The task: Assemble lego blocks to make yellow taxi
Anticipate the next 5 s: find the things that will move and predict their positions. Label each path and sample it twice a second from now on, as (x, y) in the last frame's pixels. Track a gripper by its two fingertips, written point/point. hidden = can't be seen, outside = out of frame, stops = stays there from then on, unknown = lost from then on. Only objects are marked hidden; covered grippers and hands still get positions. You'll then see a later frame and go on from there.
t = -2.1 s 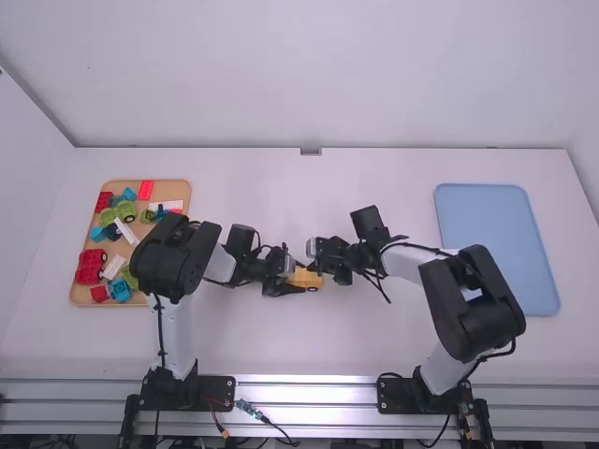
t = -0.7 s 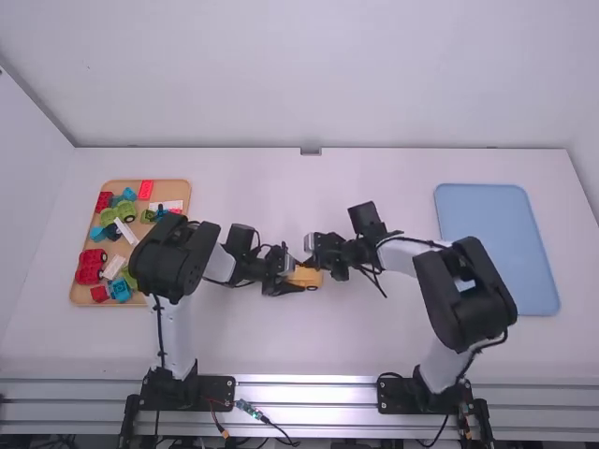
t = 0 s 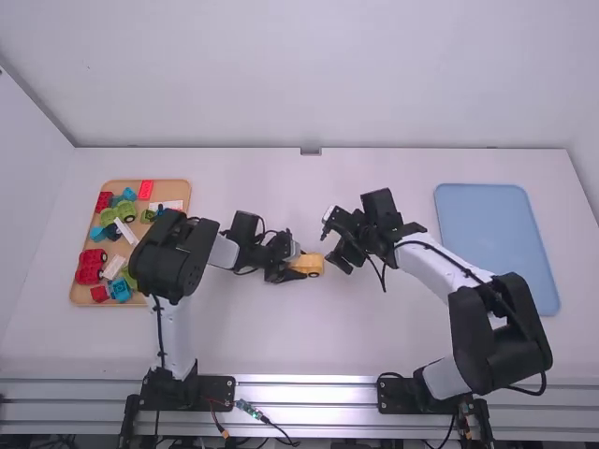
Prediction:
robot's left gripper: (305, 256)/(305, 275) (304, 251)/(305, 278) (299, 250)/(302, 282) (283, 238)/(290, 272) (229, 204)/(260, 227) (168, 222)/(207, 213) (150, 220)/(182, 201) (151, 227)/(179, 209) (160, 236)/(180, 222) (162, 238)/(178, 227) (164, 239)/(178, 229)

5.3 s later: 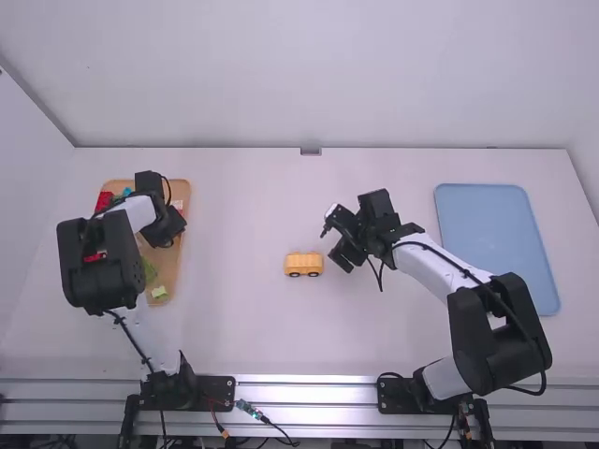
yellow curved lego roof: hidden hidden hidden hidden hidden (300, 241) (303, 246) (315, 243) (316, 240) (315, 239) (322, 243)
robot's left gripper: (167, 238)/(176, 232) (169, 237)/(174, 234) (159, 227)/(165, 224) (202, 180)/(210, 180) (268, 223)/(272, 230) (293, 234)/(294, 242) (298, 237)/(298, 244) (311, 234)/(311, 241) (311, 231)/(311, 238) (311, 218)/(311, 249) (300, 228)/(303, 270)
robot's right gripper: (330, 255)/(350, 225) (330, 255)/(350, 225) (322, 246)/(345, 220) (322, 224)/(343, 203) (326, 228)/(341, 209) (320, 242)/(332, 224) (311, 250)/(320, 235) (310, 249)/(317, 238) (313, 245)/(317, 240) (313, 245)/(317, 239) (323, 246)/(327, 239)

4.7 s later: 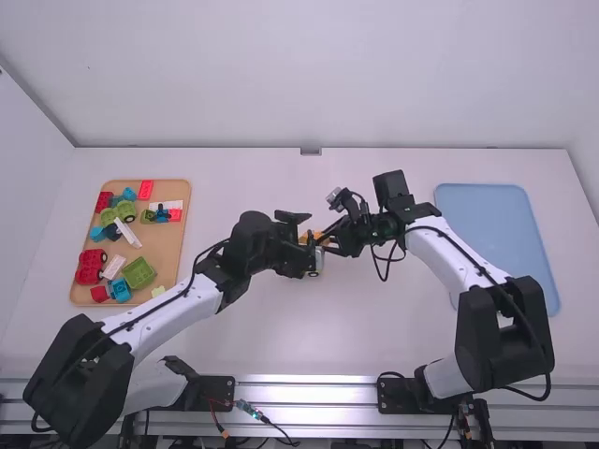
yellow curved lego roof: (314, 239) (327, 246) (320, 258) (322, 258) (324, 256) (324, 253) (322, 250) (321, 249) (321, 248) (319, 247) (307, 248)
robot's left gripper: (309, 215)/(311, 254) (306, 218)/(310, 262) (318, 238)/(317, 276) (321, 244)/(319, 271) (321, 242)/(319, 270) (307, 223)/(304, 255) (316, 232)/(317, 259) (316, 235)/(317, 257) (317, 241)/(317, 254) (317, 241)/(317, 252) (309, 248)/(310, 258)
robot's right gripper: (315, 244)/(319, 238) (327, 252)/(331, 244) (327, 265)/(327, 254) (328, 266)/(327, 254) (327, 265)/(326, 253) (328, 261)/(327, 249) (325, 257)/(325, 245) (323, 258)/(323, 246) (324, 255)/(323, 243) (322, 267)/(321, 234) (332, 266)/(332, 226)

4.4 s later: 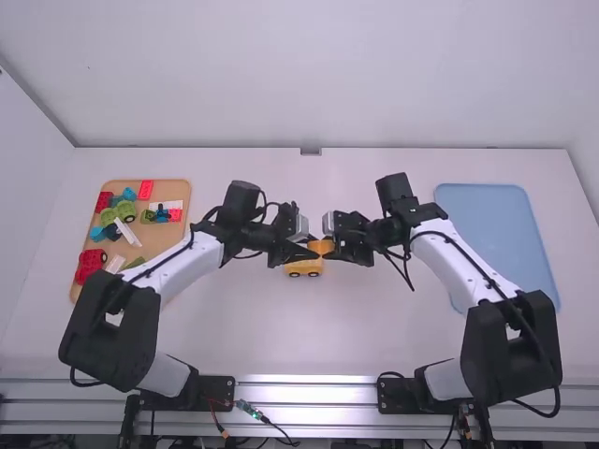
yellow curved lego roof: (321, 247) (310, 248) (298, 249) (289, 250) (290, 252) (291, 254) (291, 256) (292, 257) (295, 257) (298, 257) (301, 256)
robot's left gripper: (317, 242)/(317, 253) (310, 246)/(311, 257) (286, 244)/(286, 254) (286, 247)/(286, 257) (284, 250)/(286, 261) (287, 251)/(288, 261) (286, 254)/(287, 263) (288, 253)/(288, 263) (296, 249)/(296, 258) (293, 245)/(294, 255) (298, 253)/(299, 262)
robot's right gripper: (324, 256)/(323, 242) (329, 265)/(328, 226) (328, 267)/(332, 227) (315, 276)/(318, 239) (313, 280)/(314, 244) (313, 279)/(313, 243) (305, 278)/(307, 243) (303, 275)/(307, 244) (303, 267)/(306, 249) stops

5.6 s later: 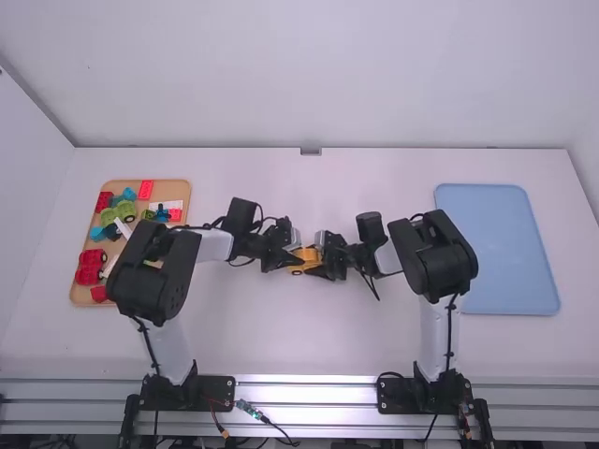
robot's left gripper: (302, 252)/(303, 261) (303, 252)/(303, 262) (302, 253)/(303, 262) (304, 252)/(305, 261) (305, 252)/(305, 261) (304, 252)/(305, 261) (302, 253)/(303, 262) (303, 254)/(304, 263) (302, 253)/(304, 265) (302, 252)/(304, 266) (288, 252)/(290, 267)

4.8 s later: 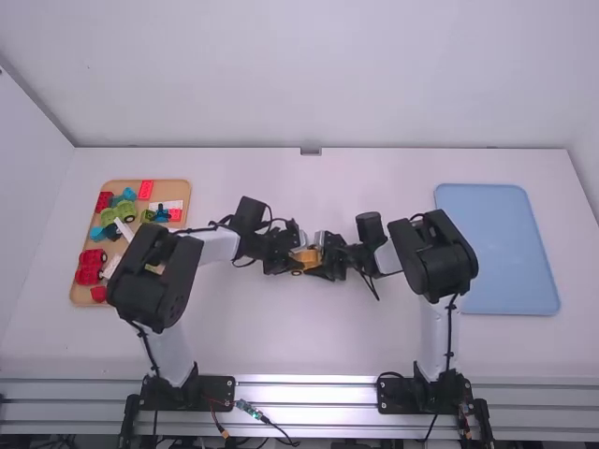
yellow lego car base: (306, 263) (306, 263) (306, 263) (307, 262) (316, 254) (379, 222) (463, 216) (468, 232) (473, 248) (475, 254) (475, 254)
yellow curved lego roof: (305, 256) (305, 256) (305, 256) (306, 255) (316, 247) (381, 217) (463, 208) hidden hidden hidden (478, 247)
robot's left gripper: (300, 251)/(302, 266) (278, 248)/(280, 265) (259, 236)/(264, 269) (253, 235)/(255, 273) (254, 234)/(255, 272) (263, 229)/(266, 267) (260, 222)/(269, 257) (259, 227)/(270, 259) (259, 221)/(280, 245) (247, 238)/(280, 251) (227, 233)/(261, 238)
robot's right gripper: (306, 269)/(308, 250) (306, 269)/(308, 250) (306, 269)/(308, 250) (306, 273)/(310, 243) (308, 266)/(311, 248) (376, 228)/(391, 214) (462, 228)/(485, 227) (465, 248)/(494, 252) (458, 242)/(496, 249) (388, 232)/(425, 222) (362, 236)/(395, 223)

